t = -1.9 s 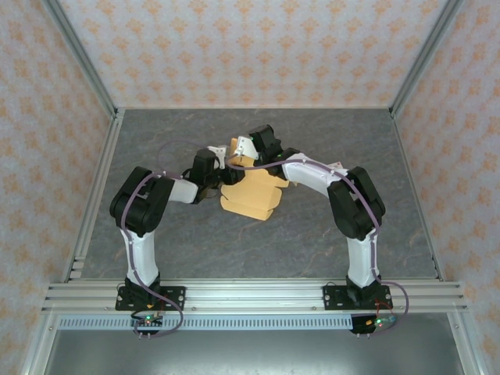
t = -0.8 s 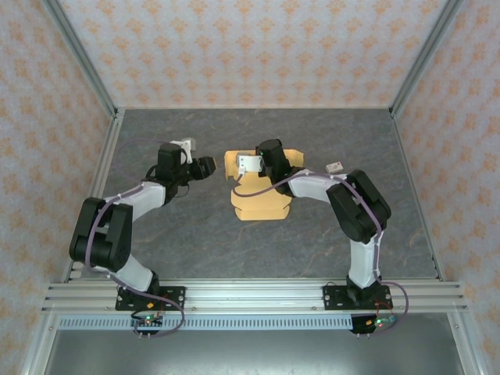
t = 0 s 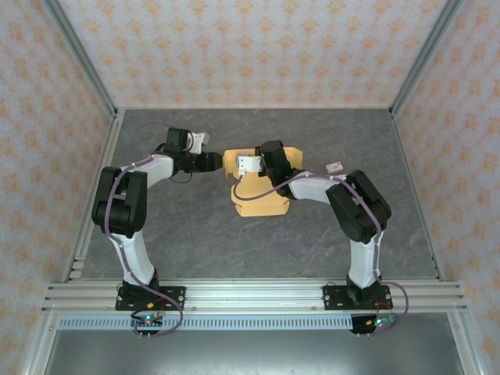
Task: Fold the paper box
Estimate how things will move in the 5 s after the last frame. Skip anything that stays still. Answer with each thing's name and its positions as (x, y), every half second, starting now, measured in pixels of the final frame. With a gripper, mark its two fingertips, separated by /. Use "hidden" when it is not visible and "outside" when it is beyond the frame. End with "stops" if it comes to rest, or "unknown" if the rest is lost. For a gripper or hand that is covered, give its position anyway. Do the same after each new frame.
robot's left gripper: (211, 164)/(223, 163) (221, 165)/(232, 166) (226, 165)/(234, 166) (231, 160)/(239, 161) (237, 158)/(244, 159) (234, 157)/(241, 158) (235, 153)/(244, 155) (236, 150)/(244, 153) (235, 158)/(243, 160) (233, 162)/(241, 163) (236, 153)/(243, 155)

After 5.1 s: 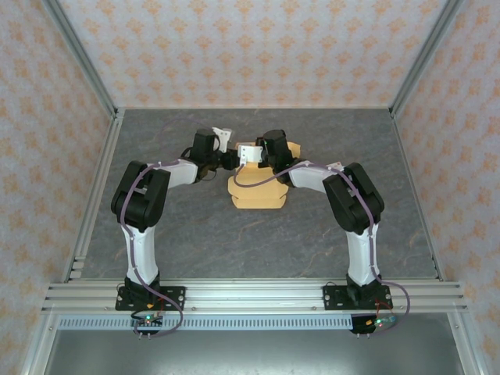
yellow paper box: (261, 173) (261, 173) (258, 175) (255, 176) (253, 176) (251, 177) (249, 177) stops
robot's left gripper: (236, 154)/(243, 155) (236, 156)/(242, 157) (235, 155)/(238, 156) (233, 153)/(235, 154) (231, 153)/(235, 153) (227, 161)/(238, 163) (227, 164)/(232, 165) (227, 163)/(229, 163) (227, 163)/(230, 163) (222, 163)/(231, 163) (220, 159)/(232, 158)

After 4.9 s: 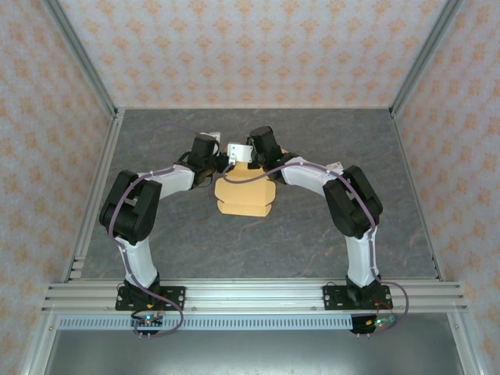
robot's left gripper: (220, 159)/(232, 158) (223, 159)/(233, 159) (219, 163)/(232, 164) (223, 160)/(229, 160) (228, 158)/(231, 158) (229, 158)/(232, 158) (229, 156)/(232, 156) (228, 155)/(231, 155) (227, 155)/(228, 155) (227, 155)/(228, 155) (219, 153)/(219, 153)
robot's right gripper: (247, 146)/(247, 146) (247, 146)/(247, 146) (247, 146)/(247, 146) (247, 146)/(247, 146) (249, 146)/(249, 146) (250, 146)/(250, 146) (249, 146)/(249, 146) (249, 146)/(249, 146) (247, 146)/(247, 146) (246, 146)/(246, 145) (245, 144)/(248, 135)

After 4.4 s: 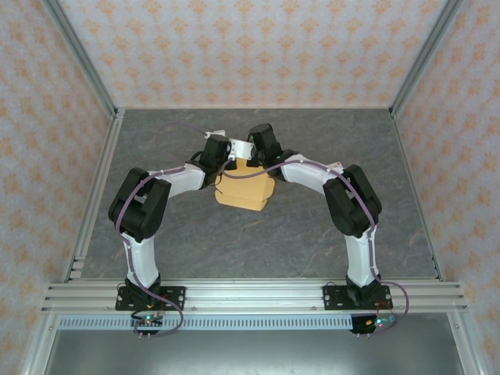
robot's left gripper: (227, 155)/(228, 155) (218, 152)/(219, 152) (216, 155)/(217, 155) stops
robot's right gripper: (246, 145)/(246, 145) (244, 143)/(247, 135) (267, 140)/(284, 127) (279, 146)/(295, 142) (254, 128)/(268, 130) (250, 140)/(264, 144) (248, 142)/(257, 147) (252, 145)/(256, 149) (258, 140)/(268, 148) (250, 146)/(256, 151) (257, 145)/(270, 154)

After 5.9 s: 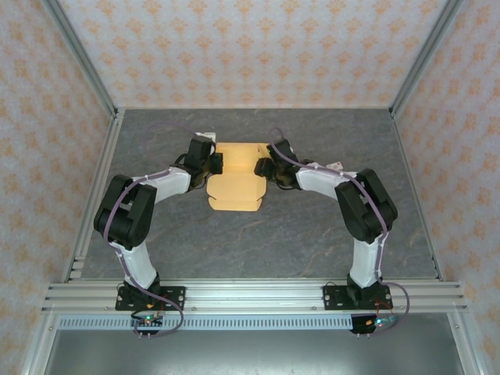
robot's right gripper: (260, 169)/(274, 174) (260, 162)/(270, 167) (255, 161)/(262, 164) (251, 163)/(257, 166) (250, 166)/(258, 169) (269, 154)/(283, 154) (296, 148)/(306, 150) (276, 163)/(284, 165) (270, 168)/(277, 168) (266, 170)/(272, 169) (262, 166)/(268, 165)

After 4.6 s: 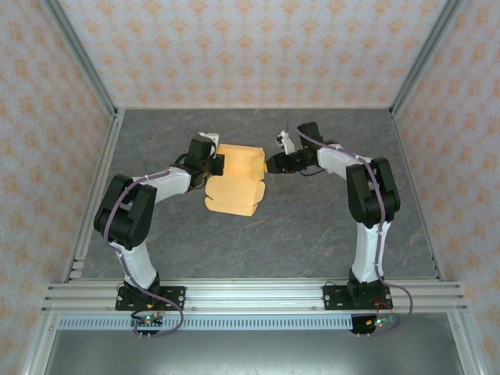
yellow paper box: (236, 179) (238, 178) (240, 176) (242, 174) (244, 172) stops
robot's right gripper: (265, 169)/(271, 169) (261, 166)/(267, 165) (260, 163)/(265, 162) (261, 161)/(267, 160) (261, 159)/(266, 158) (262, 156)/(265, 156) (260, 155)/(266, 155) (259, 149)/(266, 148) (259, 148)/(263, 148) (261, 147)/(264, 147) (261, 150)/(268, 150)

